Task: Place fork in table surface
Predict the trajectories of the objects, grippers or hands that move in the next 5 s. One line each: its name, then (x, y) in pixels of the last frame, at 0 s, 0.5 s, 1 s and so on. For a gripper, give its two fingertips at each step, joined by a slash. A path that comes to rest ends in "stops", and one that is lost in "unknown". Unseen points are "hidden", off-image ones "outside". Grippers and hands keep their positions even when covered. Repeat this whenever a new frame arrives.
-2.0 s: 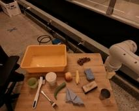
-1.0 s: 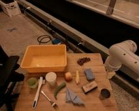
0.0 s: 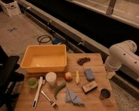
robot's right gripper: (107, 79)/(104, 66) (101, 79)/(97, 66) (87, 81)/(81, 68) (84, 82)/(77, 69) (80, 83)/(73, 70) (64, 87)/(56, 76) (55, 95)/(44, 87) (54, 98)/(42, 92) (51, 97)/(38, 94) (50, 96)/(37, 93) (50, 96)/(37, 94)

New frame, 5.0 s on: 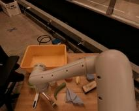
metal fork: (50, 100) (50, 100) (50, 100) (50, 100) (50, 100) (50, 100) (50, 100) (47, 99) (45, 97) (44, 95) (45, 93)
robot's right gripper: (50, 96)/(37, 94) (51, 98)/(38, 95) (53, 100)/(40, 97) (51, 102)/(38, 100) (52, 102)/(39, 100) (52, 102)/(39, 100) (50, 102)/(41, 101) (46, 101)/(45, 101) (46, 101)/(45, 101) (45, 98)/(44, 98) (45, 93)/(44, 93)

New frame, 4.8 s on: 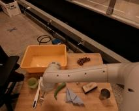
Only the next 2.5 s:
metal fork: (43, 94) (48, 93) (52, 91) (56, 93) (58, 94) (59, 95)
robot's right gripper: (44, 95)/(43, 94) (46, 91)/(45, 90) (51, 89)/(50, 89) (56, 92)/(56, 91) (60, 97)/(55, 92) (64, 100)/(53, 89)

